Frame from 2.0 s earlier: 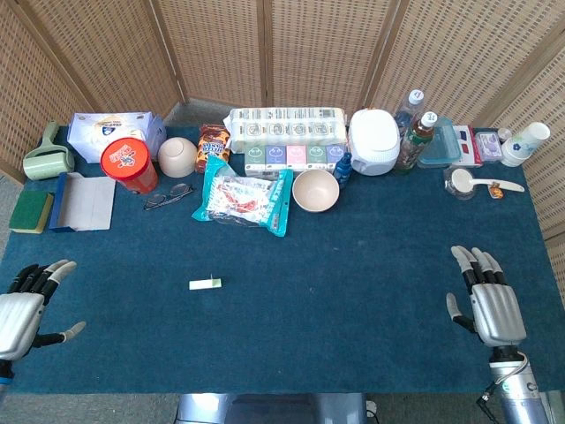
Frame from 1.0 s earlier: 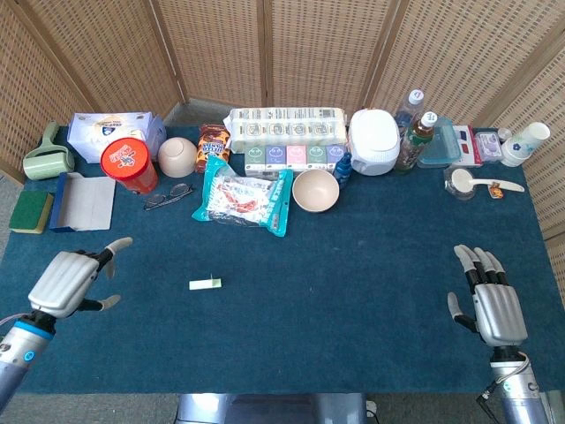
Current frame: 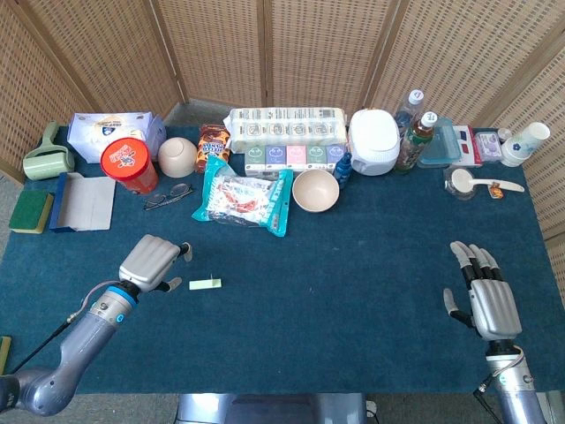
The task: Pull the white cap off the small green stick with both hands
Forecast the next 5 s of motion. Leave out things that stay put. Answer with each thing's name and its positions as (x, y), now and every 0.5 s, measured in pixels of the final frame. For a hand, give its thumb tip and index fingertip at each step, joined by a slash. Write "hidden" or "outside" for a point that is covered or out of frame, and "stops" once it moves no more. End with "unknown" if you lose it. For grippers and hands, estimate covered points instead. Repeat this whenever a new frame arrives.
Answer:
narrow green sticky note pad: (205, 284) (205, 284) (205, 284) (205, 284) (205, 284) (205, 284) (205, 284) (204, 284) (201, 273) (193, 261) (193, 260)
pale paper strip: (205, 284) (205, 284) (205, 284) (205, 284) (205, 284) (205, 284) (205, 284) (204, 284) (201, 273) (193, 261) (193, 261)
left robot hand: (180, 280)/(188, 260) (183, 289)/(189, 269) (189, 294)/(195, 274) (192, 293)/(197, 276) (192, 292)/(197, 277) (194, 291)/(197, 278) (194, 290)/(196, 279) (194, 289)/(195, 279) (190, 278)/(192, 267) (181, 265)/(184, 254) (179, 263)/(184, 252)
right robot hand: (446, 290)/(452, 244) (446, 291)/(452, 245) (449, 292)/(456, 246) (453, 293)/(461, 247) (455, 293)/(463, 247) (456, 294)/(465, 248) (458, 295)/(467, 249) (459, 295)/(469, 250) (457, 294)/(466, 249) (441, 292)/(448, 246) (416, 289)/(418, 243)

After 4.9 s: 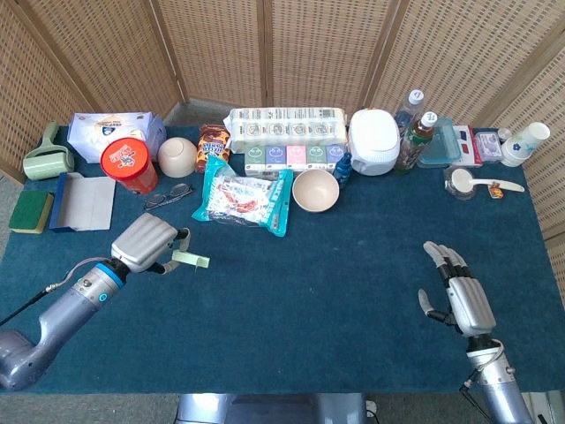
narrow green sticky note pad: (191, 259) (200, 266) (209, 272) (213, 268) (212, 264) (217, 266) (220, 267) (222, 267) (224, 266) (231, 267) (239, 268)
pale paper strip: (191, 260) (200, 267) (209, 272) (213, 269) (212, 265) (217, 267) (220, 268) (222, 268) (224, 267) (231, 267) (239, 269)
left robot hand: (177, 262)/(182, 251) (186, 268)/(192, 256) (196, 272)/(202, 261) (200, 268)/(206, 258) (199, 264)/(205, 255) (203, 265)/(209, 256) (207, 266)/(213, 257) (208, 266)/(215, 257) (211, 265)/(217, 256) (218, 266)/(224, 257) (226, 267)/(232, 258)
right robot hand: (421, 290)/(425, 244) (395, 288)/(394, 242) (378, 283)/(373, 239) (372, 279)/(364, 242) (367, 280)/(358, 245) (351, 281)/(342, 240) (338, 282)/(328, 242) (331, 283)/(319, 246) (318, 293)/(307, 256) (305, 295)/(295, 267) (296, 289)/(287, 264)

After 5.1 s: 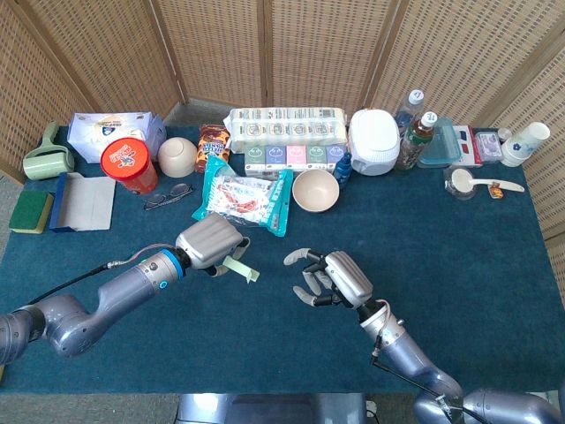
narrow green sticky note pad: (241, 269) (248, 267) (253, 269) stops
pale paper strip: (241, 269) (248, 268) (253, 270) stops
left robot hand: (228, 267)/(234, 259) (235, 266)/(242, 257) (240, 268)/(247, 259) stops
right robot hand: (295, 288)/(285, 262) (286, 289)/(275, 265) (279, 291)/(268, 267) (273, 292)/(264, 271) (274, 288)/(267, 272) (271, 287)/(264, 273) (269, 287)/(262, 275) (270, 287)/(265, 279) stops

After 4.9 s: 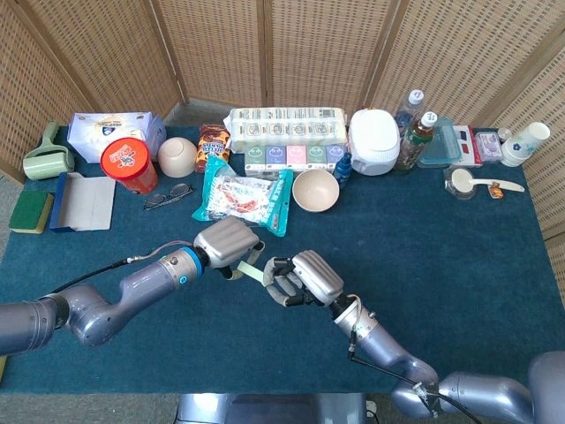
narrow green sticky note pad: (253, 272) (250, 272) (245, 270) (232, 266) (213, 258) (202, 257) (206, 252) (205, 280) stops
pale paper strip: (254, 274) (253, 274) (254, 275) (271, 284) (293, 281) (302, 280) stops
left robot hand: (242, 272)/(248, 263) (239, 271)/(245, 262) (233, 270)/(240, 261) (220, 266)/(226, 257) (200, 260)/(206, 250) (190, 259)/(194, 249) (195, 261)/(195, 249) (208, 260)/(194, 247) (186, 257)/(175, 229) (152, 255)/(145, 214) (97, 277)/(89, 231)
right robot hand: (268, 286)/(266, 284) (269, 286)/(268, 284) (271, 286)/(270, 283) (276, 284)/(275, 282) (296, 277)/(294, 275) (329, 271)/(315, 243) (351, 267)/(340, 233) (361, 264)/(350, 230) (366, 263)/(355, 228) (371, 261)/(361, 226) (393, 264)/(388, 226)

